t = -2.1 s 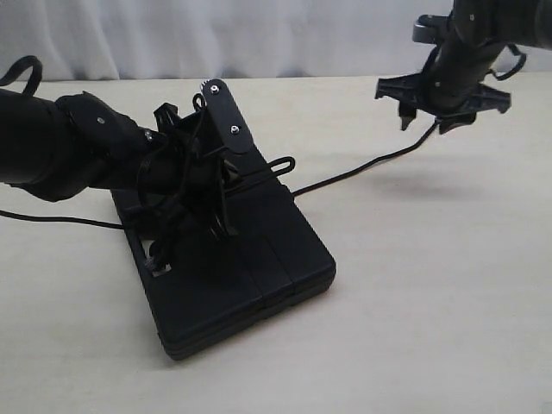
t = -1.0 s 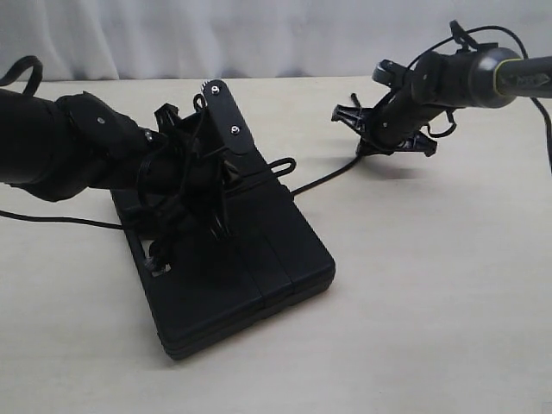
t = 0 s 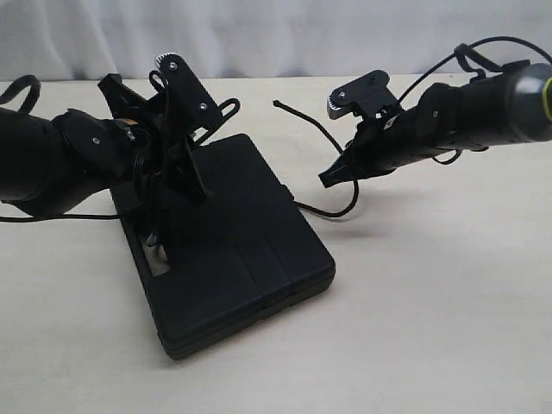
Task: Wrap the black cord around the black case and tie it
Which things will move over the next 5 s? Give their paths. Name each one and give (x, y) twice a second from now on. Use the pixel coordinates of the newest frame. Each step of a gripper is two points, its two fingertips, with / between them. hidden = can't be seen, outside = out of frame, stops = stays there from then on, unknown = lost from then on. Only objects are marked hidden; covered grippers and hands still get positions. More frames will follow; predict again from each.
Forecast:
black cord: (267, 168) (254, 168) (246, 172) (245, 179) (250, 181) (250, 177) (250, 168) (249, 165) (248, 161) (248, 156) (249, 154)
robot's left gripper: (191, 131)/(192, 133) (196, 135)/(196, 136) (202, 141)/(203, 142) (198, 144)/(198, 146) (205, 154)/(205, 156) (205, 155)/(205, 156) (205, 147)/(206, 148) (207, 139)/(208, 141) (211, 135)/(211, 136) (216, 117)/(217, 118) (210, 111)/(211, 112)
robot's right gripper: (345, 165)/(348, 163) (319, 183)/(321, 181) (317, 167)/(319, 164) (326, 187)/(328, 184) (329, 179)/(331, 176) (332, 173)/(334, 170) (330, 160)/(332, 158) (328, 174)/(330, 172) (328, 181)/(330, 178) stops

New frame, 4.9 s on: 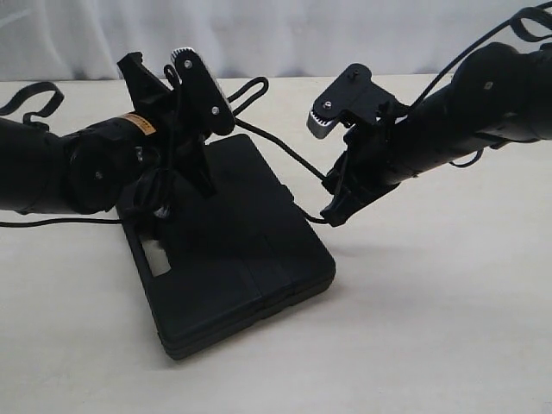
black cord: (248, 154) (255, 158) (248, 163) (240, 161) (252, 158) (273, 175) (286, 187) (289, 194) stops
robot's left gripper: (213, 110)/(214, 112) (236, 131)/(237, 133) (217, 110)/(217, 112) (188, 116)/(189, 118) (200, 130)/(201, 132) (208, 126)/(209, 128) (252, 146)/(257, 155) (237, 142)/(244, 152) (208, 160)/(213, 170) (214, 181)/(217, 191) (256, 170)/(258, 212)
robot's right gripper: (328, 185)/(330, 182) (328, 185)/(330, 182) (326, 205)/(329, 203) (320, 197)/(323, 195) (320, 197)/(323, 195) (330, 190)/(338, 187) (276, 178)/(305, 169) (265, 164)/(295, 159) (279, 159)/(307, 153) (296, 170)/(323, 160) (298, 171)/(325, 160)

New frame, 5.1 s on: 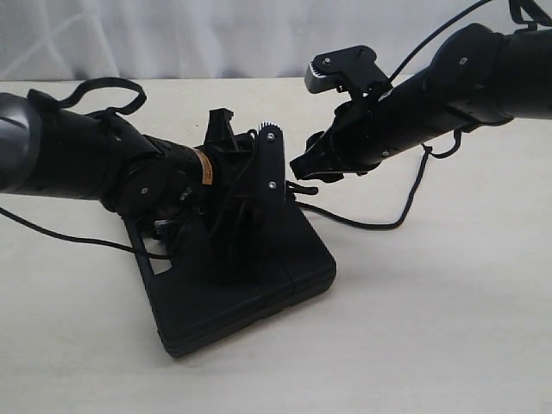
black cord: (289, 197) (289, 195) (289, 193) (289, 190) (289, 181) (289, 180) stops
robot's left gripper: (258, 171)/(260, 213) (251, 180)/(251, 199) (239, 179)/(239, 188) (239, 177)/(240, 179) (236, 150)/(237, 151) (243, 144)/(244, 146) (242, 137)/(243, 139) (251, 143)/(252, 145) stops
robot's right gripper: (298, 171)/(325, 160) (299, 171)/(326, 160) (299, 171)/(326, 160) (299, 171)/(326, 160) (333, 158)/(361, 155) (307, 152)/(325, 156) (292, 144)/(307, 150) (292, 135)/(307, 146) (264, 151)/(282, 159) (276, 156)/(296, 162) (383, 145)/(412, 147)

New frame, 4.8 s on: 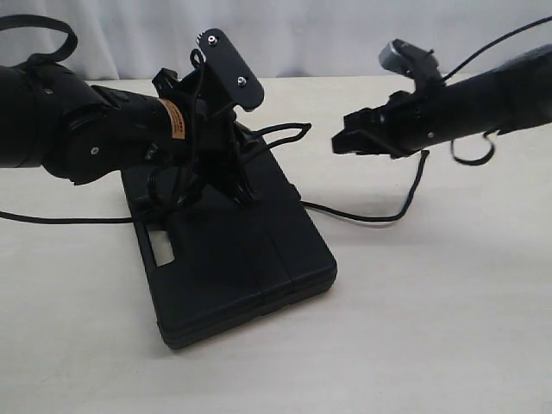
black cord: (289, 177) (289, 177) (289, 176) (288, 176) (286, 175) (282, 173) (276, 171) (267, 170) (259, 168) (251, 168) (260, 175)
robot's left gripper: (252, 142)/(253, 144) (254, 139)/(255, 141) (254, 138)/(255, 140) (254, 138)/(255, 140) (254, 138)/(255, 140) (254, 138)/(255, 140) (255, 134)/(256, 135) (236, 123)/(237, 125) (220, 123)/(221, 124) (218, 130)/(219, 131) (261, 149)/(262, 150)
robot's right gripper: (330, 146)/(352, 149) (400, 205)/(431, 214) (391, 224)/(418, 244) (390, 212)/(415, 234) (381, 208)/(402, 225) (388, 211)/(391, 212) (379, 203)/(382, 204) (355, 184)/(358, 183) (356, 193)/(359, 191) (340, 204)/(343, 201) (334, 189)/(337, 187)

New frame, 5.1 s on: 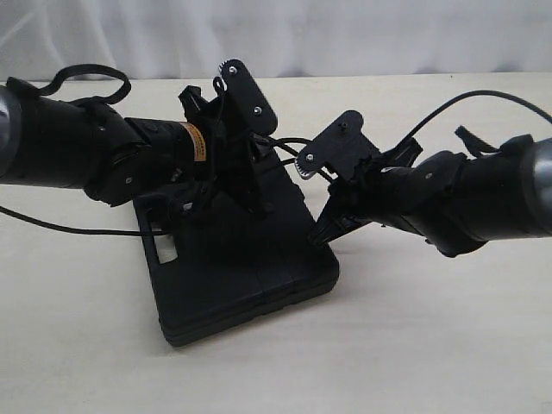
black cord: (263, 177) (271, 186) (270, 190) (261, 190) (249, 188) (246, 188) (246, 188) (245, 189) (251, 182) (259, 190) (263, 195)
robot's left gripper: (266, 150)/(267, 152) (287, 172)/(287, 174) (289, 177)/(294, 193) (279, 138)/(291, 188) (226, 103)/(234, 153) (238, 107)/(242, 152) (239, 132)/(239, 133) (234, 128)/(234, 129) (227, 121)/(228, 123) (233, 102)/(233, 103) (247, 106)/(248, 107)
robot's right gripper: (334, 189)/(337, 187) (334, 184)/(337, 181) (331, 180)/(335, 177) (331, 180)/(335, 177) (290, 171)/(293, 168) (287, 169)/(290, 165) (287, 169)/(290, 166) (278, 188)/(292, 165) (285, 162)/(315, 126) (264, 120)/(301, 97) (261, 140)/(294, 115)

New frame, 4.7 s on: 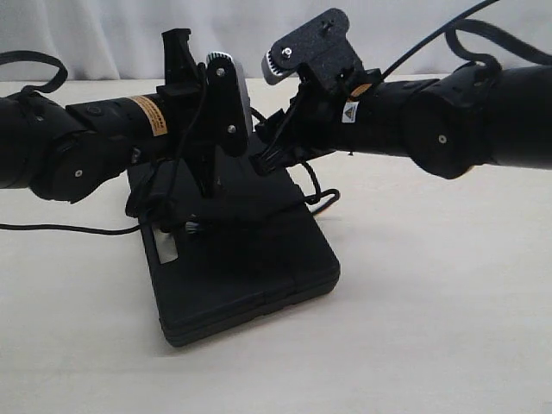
black cord: (263, 194) (263, 196) (263, 197) (285, 191) (296, 190) (298, 189) (299, 189) (300, 188) (300, 185) (304, 174) (300, 178)
robot's left gripper: (246, 105)/(247, 107) (247, 105)/(248, 107) (246, 106)/(247, 110) (239, 89)/(250, 144) (293, 143)/(296, 186) (280, 189)/(282, 199) (213, 191)/(213, 191) (255, 196)/(261, 221) (257, 194)/(259, 201) (231, 195)/(232, 199) (196, 202)/(197, 206)
robot's right gripper: (260, 131)/(295, 107) (262, 148)/(289, 127) (277, 144)/(279, 142) (335, 124)/(337, 123) (367, 130)/(370, 129) (366, 130)/(369, 129) (366, 130)/(369, 129) (367, 131)/(369, 130) (367, 132)/(369, 131) (374, 100)/(376, 99) (385, 105)/(388, 104)

